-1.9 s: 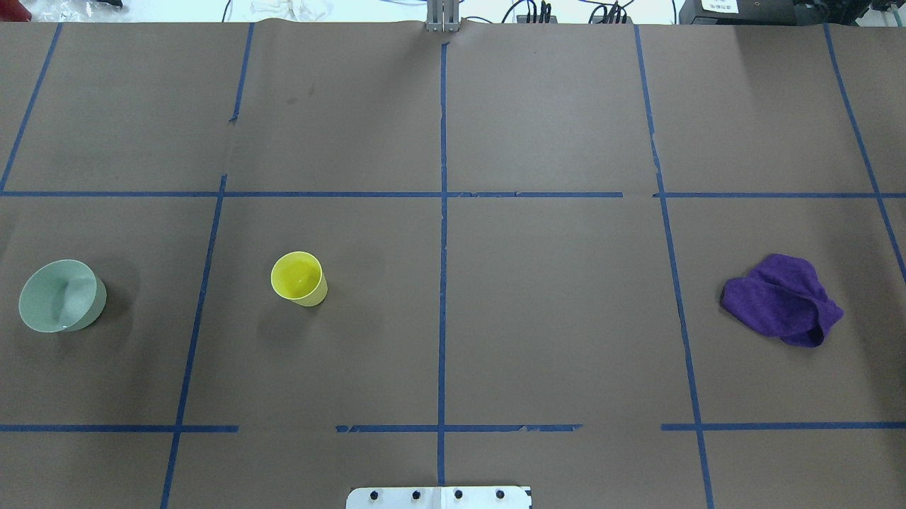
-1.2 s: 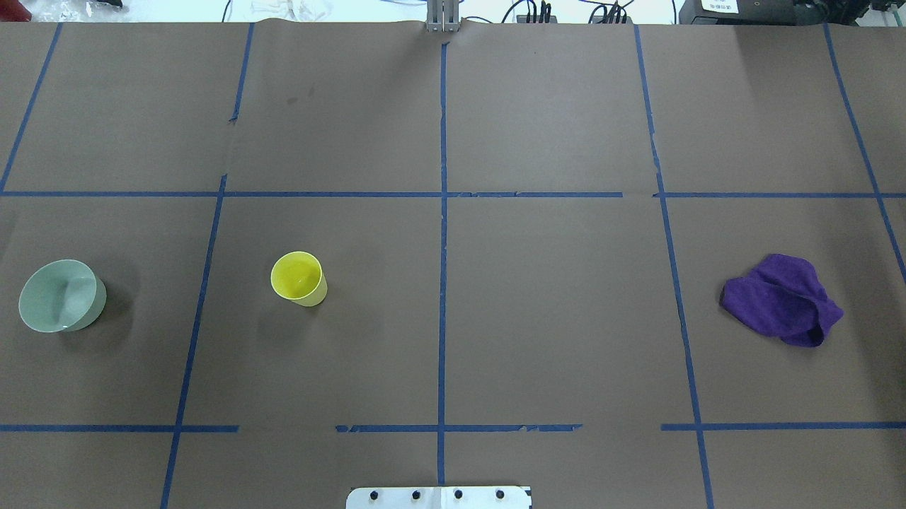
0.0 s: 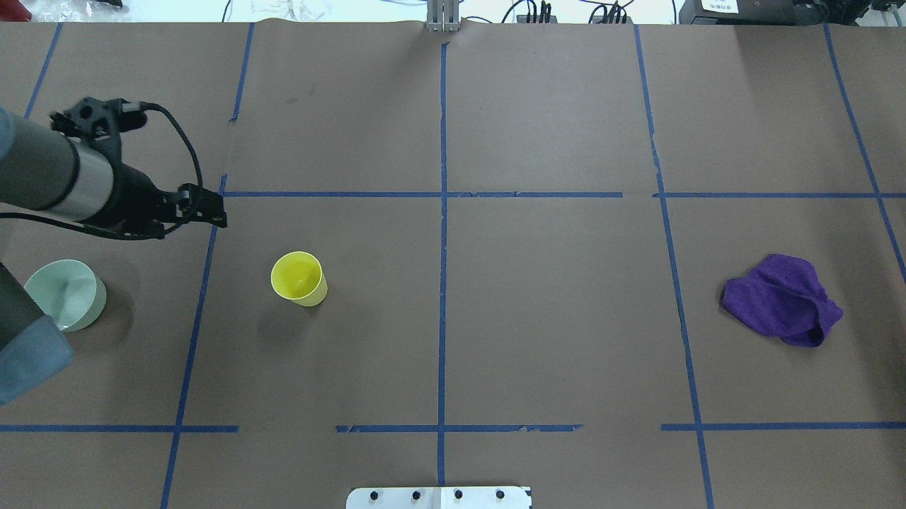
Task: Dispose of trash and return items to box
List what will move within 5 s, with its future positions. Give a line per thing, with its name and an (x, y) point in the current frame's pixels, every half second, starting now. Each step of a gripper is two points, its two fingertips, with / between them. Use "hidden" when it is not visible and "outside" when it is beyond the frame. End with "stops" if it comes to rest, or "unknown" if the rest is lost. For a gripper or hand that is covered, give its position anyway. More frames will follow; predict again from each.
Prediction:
yellow cup: (299, 279) (299, 279) (299, 279) (301, 284) (267, 225) (205, 168) (130, 119) (50, 87) (1, 73) hidden hidden
purple cloth: (781, 300) (781, 300) (781, 300) (781, 300) (781, 300) (781, 300) (781, 300) (783, 300) (793, 291) (816, 265) (844, 242)
robot's left gripper: (195, 247)/(251, 237) (238, 285)/(290, 275) (260, 295)/(303, 288) (285, 289)/(286, 289) (250, 236)/(252, 236) (184, 171)/(186, 170) (105, 122)/(108, 122) (1, 75)/(4, 76) outside outside outside
robot's right gripper: outside outside outside outside outside (832, 241)/(885, 244) (794, 288)/(847, 285) (801, 308)/(840, 304) (814, 298)/(817, 298) (846, 263)/(849, 263) (875, 235)/(879, 236)

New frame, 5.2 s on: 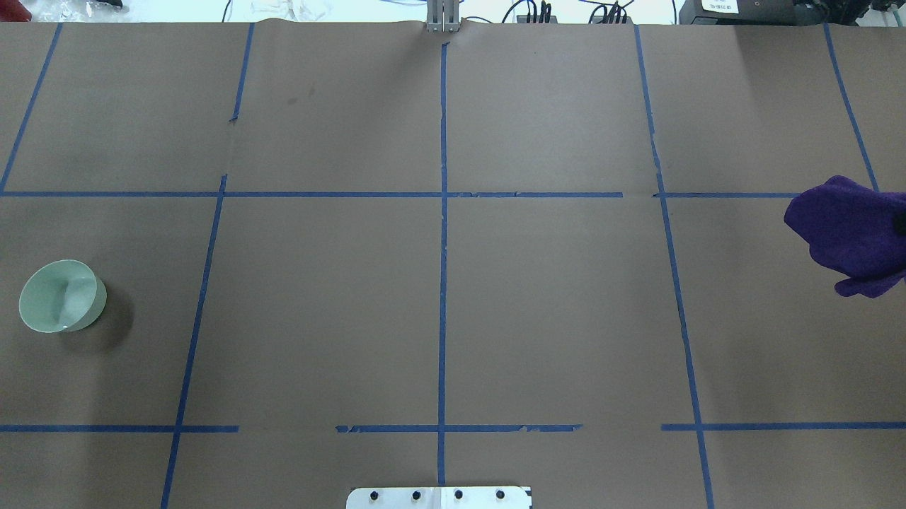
purple cloth: (855, 233) (883, 204) (896, 186) (903, 181) hidden hidden hidden hidden hidden hidden hidden
robot's left gripper: outside outside outside outside outside outside outside outside outside outside/(41, 274) (29, 290)/(58, 297)
robot's right gripper: (897, 224)/(901, 225) outside outside outside outside outside outside outside outside outside outside

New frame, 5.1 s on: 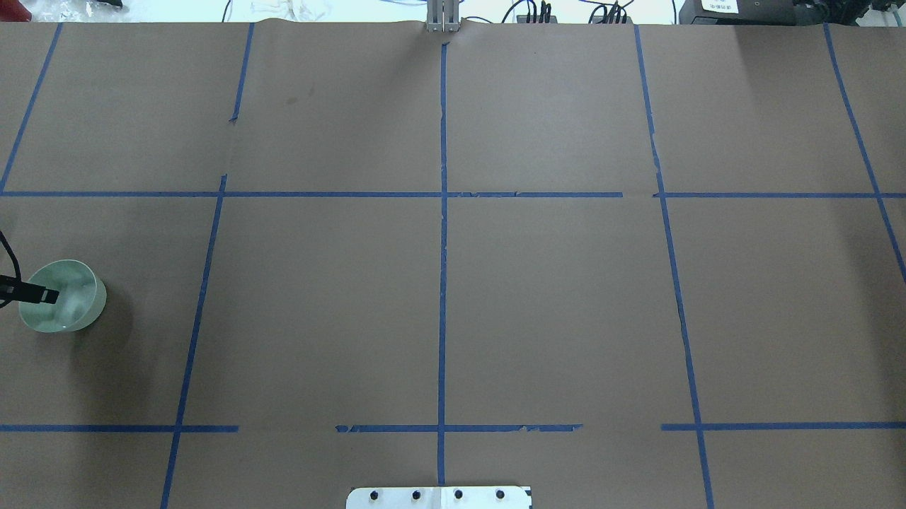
pale green bowl: (62, 296) (70, 298) (70, 293) (46, 270) (20, 229) hidden hidden hidden hidden hidden hidden
robot's left gripper: (31, 291)/(59, 298) (49, 294)/(51, 295) (53, 294)/(54, 294) (27, 274)/(28, 274) outside outside outside outside outside outside outside

